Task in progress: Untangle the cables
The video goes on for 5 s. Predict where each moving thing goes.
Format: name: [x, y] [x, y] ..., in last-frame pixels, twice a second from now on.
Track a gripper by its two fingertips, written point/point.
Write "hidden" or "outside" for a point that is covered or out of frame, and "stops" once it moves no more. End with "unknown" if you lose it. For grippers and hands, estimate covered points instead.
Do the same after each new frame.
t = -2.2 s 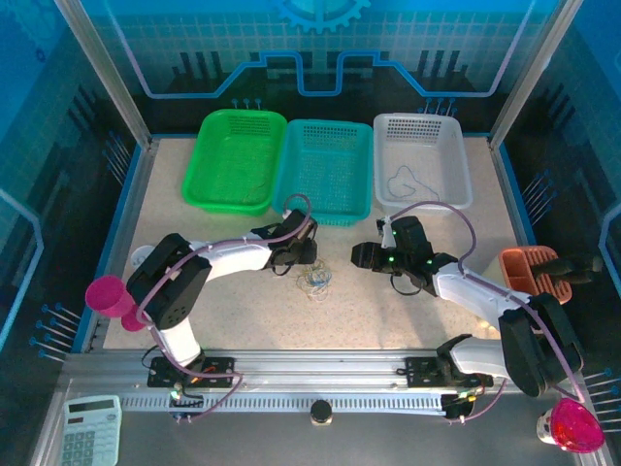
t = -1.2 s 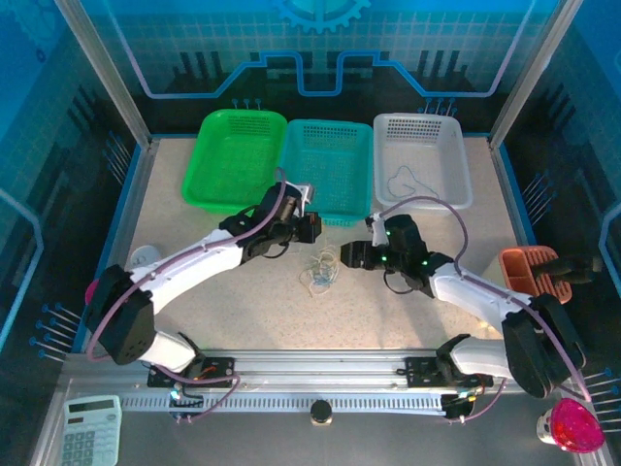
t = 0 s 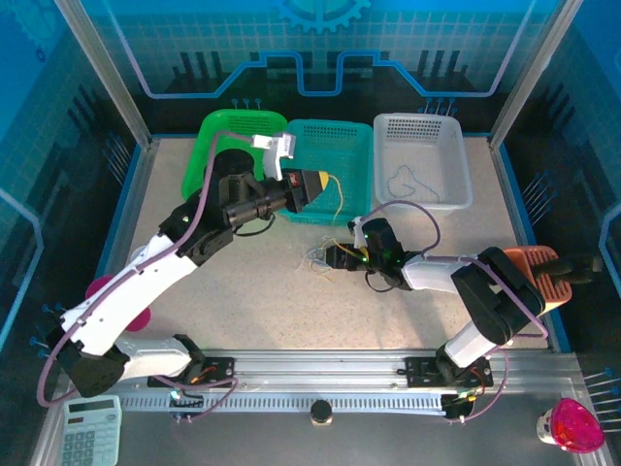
yellow cable: [338, 221] [321, 198] [301, 187] [276, 176] [252, 173] [248, 180] [246, 187] stops
robot's left gripper: [326, 177]/[326, 177] [309, 154]/[309, 154] [288, 145]/[289, 145] [258, 137]/[258, 137] [233, 135]/[234, 135] [228, 143]/[229, 142] [223, 141]/[252, 129] [287, 225]/[318, 229] [298, 240]/[330, 248] [275, 254]/[307, 260] [267, 253]/[300, 256]
robot's right gripper: [327, 255]/[340, 255] [329, 258]/[342, 257] [333, 252]/[347, 251] [346, 247]/[362, 245] [360, 242]/[381, 242] [364, 244]/[384, 244] [362, 247]/[382, 248] [359, 249]/[378, 250] [359, 256]/[376, 257] [355, 261]/[367, 262] [343, 261]/[354, 261]

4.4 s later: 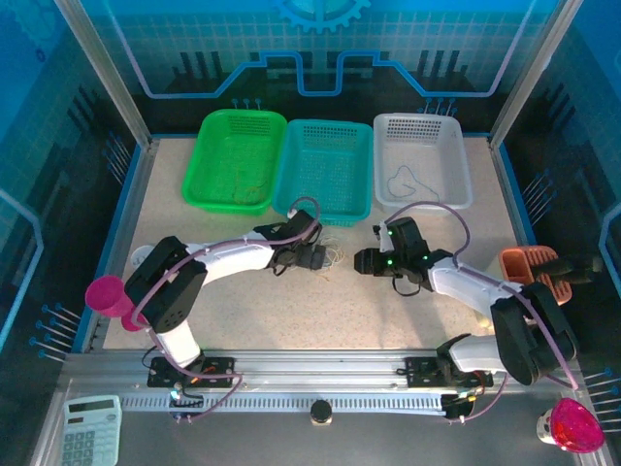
white cable: [318, 257] [314, 259] [311, 260] [307, 261] [305, 260] [305, 259] [308, 256] [310, 255] [315, 243] [320, 228] [327, 214]
white cable: [326, 256] [322, 258] [319, 260] [315, 262] [313, 263] [314, 264] [316, 263] [318, 263] [320, 259] [321, 254] [324, 248]
tangle of blue, yellow and white cables: [324, 257] [321, 259] [317, 261] [313, 263] [311, 263] [312, 265] [315, 263] [317, 263] [318, 260] [318, 256] [321, 248]
robot's left gripper: [283, 248]/[315, 255] [266, 257]/[298, 261] [270, 246]/[302, 242] [262, 248]/[288, 234] [256, 247]/[280, 231] [260, 249]/[282, 231] [272, 252]/[287, 239] [285, 249]/[294, 241] [297, 229]/[297, 229] [313, 193]/[313, 193] [324, 168]/[324, 168]
robot's right gripper: [356, 262]/[369, 263] [345, 261]/[355, 260] [338, 258]/[350, 257] [312, 245]/[332, 239] [311, 255]/[320, 251] [321, 253]/[321, 253] [325, 253]/[325, 253] [324, 252]/[325, 252] [325, 257]/[332, 256] [325, 261]/[338, 258] [324, 260]/[341, 257]

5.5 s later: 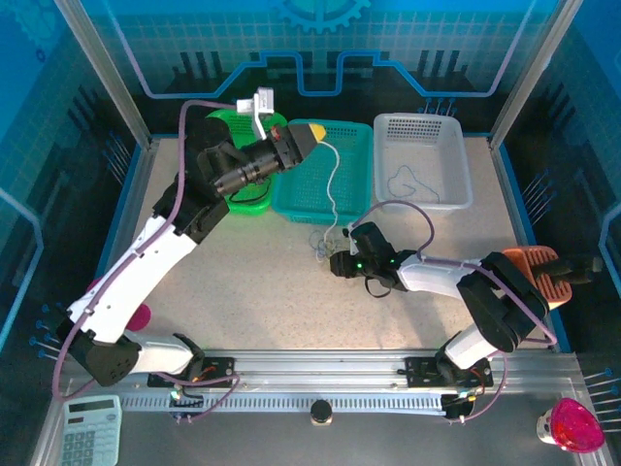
white cable: [332, 196] [350, 162] [354, 170] [338, 141] [323, 192] stops
robot's left gripper: [324, 131]/[324, 131] [328, 109]/[328, 109] [330, 101]/[330, 101] [329, 95]/[329, 94] [306, 126]/[332, 116] [284, 174]/[307, 165] [276, 231]/[299, 223] [274, 237]/[296, 227] [285, 237]/[305, 224] [300, 229]/[319, 216] [309, 227]/[321, 218]
robot's right gripper: [334, 263]/[344, 261] [337, 265]/[350, 264] [340, 255]/[357, 253] [352, 252]/[369, 250] [357, 250]/[376, 250] [350, 251]/[366, 250] [349, 246]/[349, 246] [347, 229]/[347, 229] [345, 230]/[345, 230] stops

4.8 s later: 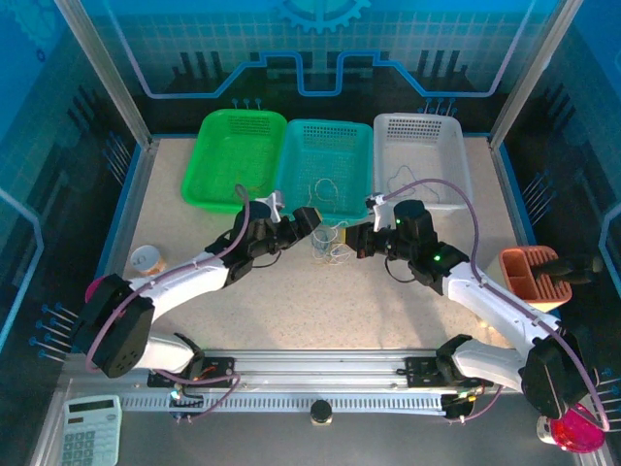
white cable: [331, 241] [331, 243] [332, 245] [333, 245] [334, 244] [334, 237] [334, 230] [344, 196] [347, 172] [348, 163] [348, 163]
robot's left gripper: [305, 228]/[321, 217] [317, 222]/[318, 222] [318, 203]/[319, 203] [304, 226]/[324, 216] [310, 237]/[331, 226] [323, 232]/[328, 228] [330, 192]/[331, 192] [347, 122]/[347, 122] [359, 78]/[359, 78] [350, 35]/[350, 35] [356, 44]/[356, 44]
robot's right gripper: [343, 232]/[343, 232] [343, 235]/[343, 235] [345, 239]/[345, 239] [347, 239]/[347, 239] [347, 238]/[347, 238] [347, 235]/[347, 235] [347, 242]/[348, 242] [344, 245]/[354, 243] [341, 249]/[355, 248] [340, 253]/[353, 253] [347, 243]/[363, 241]

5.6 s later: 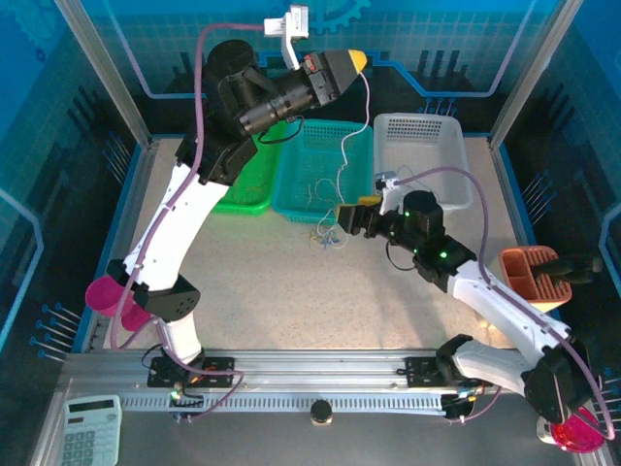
white cable: [348, 162] [346, 160] [330, 168] [314, 176] [313, 176] [318, 181] [307, 198] stops
tangle of blue, yellow and white cables: [328, 237] [329, 236] [338, 246] [345, 253] [345, 253] [345, 253] [345, 253] [345, 253] [345, 254] [341, 260] [342, 259]
robot's left gripper: [362, 57]/[362, 57] [350, 70]/[350, 70] [308, 126]/[309, 126] [303, 128]/[303, 127] [310, 127]/[310, 127] [321, 124]/[322, 124] [306, 137]/[335, 134] [294, 153]/[324, 149] [284, 233]/[309, 227] [283, 231]/[307, 221] [296, 240]/[313, 225]
robot's right gripper: [339, 207]/[359, 201] [336, 200]/[337, 200] [344, 153]/[345, 153] [333, 149]/[334, 148] [324, 151]/[325, 151] [319, 162]/[334, 160] [335, 179]/[352, 176] [345, 226]/[363, 223] [344, 247]/[359, 245] [347, 249]/[348, 249] [349, 249]/[349, 249]

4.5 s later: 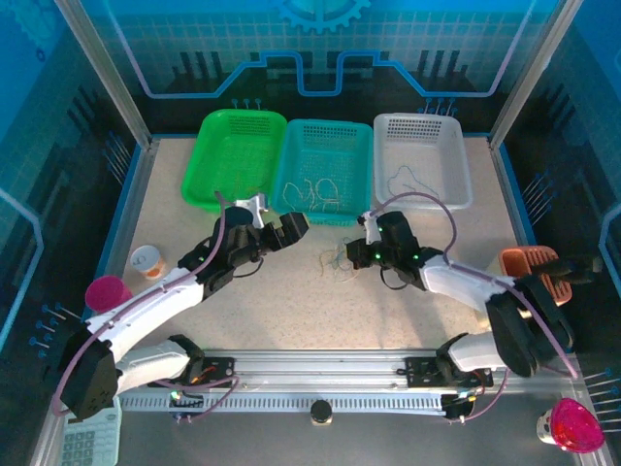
robot's left gripper: [284, 231]/[307, 221] [296, 240]/[313, 225] [313, 243]/[330, 229] [319, 244]/[336, 231] [316, 233]/[334, 224] [334, 239]/[347, 231] [339, 242]/[353, 233] [341, 233]/[356, 224] [336, 228]/[351, 220] [336, 236]/[350, 228] [336, 242]/[352, 233]
robot's right gripper: [347, 249]/[348, 249] [349, 249]/[349, 249] [345, 247]/[345, 247] [345, 241]/[345, 241] [349, 237]/[349, 237] [347, 236]/[347, 236] [347, 236]/[347, 236] [347, 238]/[347, 238] stops

